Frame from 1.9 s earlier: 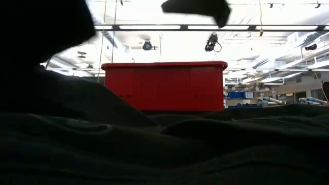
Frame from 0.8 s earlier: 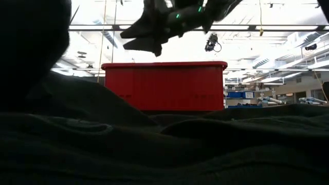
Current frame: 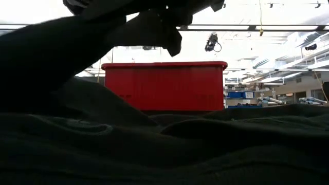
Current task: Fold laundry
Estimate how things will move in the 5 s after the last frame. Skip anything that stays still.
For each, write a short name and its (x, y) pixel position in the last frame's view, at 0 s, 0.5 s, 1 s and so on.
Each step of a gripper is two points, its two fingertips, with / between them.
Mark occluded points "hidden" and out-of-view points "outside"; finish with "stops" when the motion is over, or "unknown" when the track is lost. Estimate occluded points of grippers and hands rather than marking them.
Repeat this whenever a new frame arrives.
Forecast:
dark sweatshirt: (149, 129) (148, 127) (148, 128) (148, 128) (148, 128) (149, 131) (153, 136) (155, 139) (154, 138) (152, 135) (146, 128)
robot's left gripper: (121, 13)/(121, 13) (117, 4)/(116, 3) outside outside outside outside outside outside outside outside outside
robot's right gripper: (91, 21)/(107, 44) outside/(97, 6) (48, 1)/(85, 22) outside (75, 8)/outside outside (26, 8)/(40, 10) outside outside outside outside

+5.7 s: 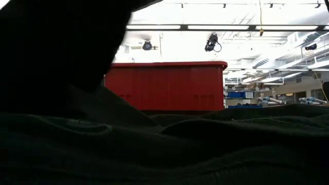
dark sweatshirt: (138, 118) (142, 115) (145, 115) (146, 115) (146, 117) (147, 123) (141, 118) (146, 116) (162, 115) (172, 115) (177, 117)
robot's left gripper: (35, 3)/outside (64, 52)/(53, 56) (64, 74)/(54, 79) (72, 74)/(63, 81) (68, 78)/(68, 78) (92, 43)/(92, 43) (119, 20)/(119, 20) (152, 10)/(152, 10) (173, 40)/(173, 40) (180, 69)/(173, 76) (134, 86)/(126, 89)
robot's right gripper: (106, 22)/(106, 22) (165, 30)/(164, 30) (154, 31)/(154, 32) (148, 28)/(148, 29) (145, 26)/(145, 26) (136, 3)/(136, 4) outside outside outside outside (302, 11)/(299, 13)

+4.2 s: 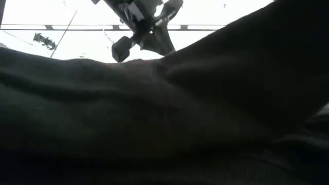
dark sweatshirt: (170, 113) (174, 116) (179, 119) (182, 121) (182, 121) (182, 121) (181, 122) (179, 123) (179, 123) (181, 122) (182, 121)
robot's left gripper: (176, 55)/(174, 57) (167, 64)/(159, 72) (130, 87)/(122, 90) (126, 89)/(120, 91) (122, 94)/(115, 95) (120, 88)/(120, 88) (167, 61)/(167, 62) (176, 83)/(176, 83) (187, 81)/(186, 82) (195, 72)/(191, 85) (160, 71)/(154, 74)
robot's right gripper: outside outside/(328, 8) (296, 12)/(293, 14) (281, 15)/(279, 17) (276, 14)/(274, 16) (274, 10)/(272, 12) outside outside outside outside outside

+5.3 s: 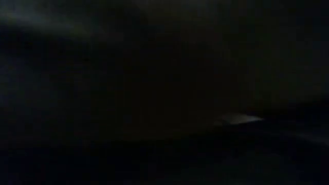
dark sweatshirt: (164, 95) (162, 104) (154, 117) (154, 117) (154, 117) (154, 117) (154, 117) (155, 119) (157, 129) stops
robot's left gripper: (159, 92)/(152, 94) (166, 106)/(162, 112) (174, 79)/(170, 82) (161, 100)/(157, 102) (160, 105)/(159, 107) (160, 105)/(159, 108) (165, 100)/(165, 102) (165, 99)/(165, 102) (164, 101)/(163, 103) (176, 100)/(175, 100) (180, 122)/(181, 124)
robot's right gripper: outside outside outside/(290, 19) (214, 68)/(215, 66) (201, 96)/(204, 94) (200, 97)/(202, 96) (195, 101)/(197, 99) (191, 101)/(192, 100) (215, 107)/(212, 103) (225, 105)/(222, 102) (223, 114)/(221, 111)

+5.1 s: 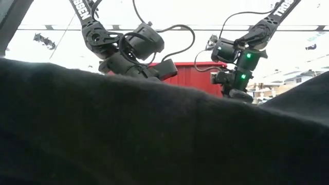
robot's left gripper: (180, 123)/(181, 124) (180, 123)/(180, 125) (178, 125)/(178, 127) (178, 126)/(177, 127) (178, 126)/(176, 128) (178, 126)/(177, 128) (178, 126)/(177, 127) (175, 91)/(173, 95) (191, 49)/(184, 39) (228, 37)/(226, 18) (243, 37)/(250, 15)
robot's right gripper: (224, 116)/(222, 113) (225, 117)/(223, 113) (228, 108)/(228, 108) (226, 95)/(226, 95) (238, 109)/(237, 106) (235, 110)/(234, 99) (224, 66)/(225, 76) (271, 48)/(263, 66) outside outside outside

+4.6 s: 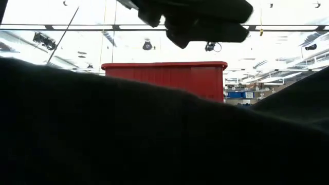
dark sweatshirt: (157, 132) (157, 132) (157, 132) (166, 120) (165, 117) (155, 126) (154, 130) (146, 128) (139, 126) stops
robot's left gripper: (242, 33)/(245, 13) (242, 36)/(249, 12) (237, 4)/outside (123, 73)/(84, 60) (125, 95)/(104, 96) (66, 18)/outside outside outside outside outside outside
robot's right gripper: outside outside outside outside outside outside outside (27, 60)/(35, 69) (118, 36)/(118, 57) (171, 109)/(163, 99) (174, 123)/(168, 114)

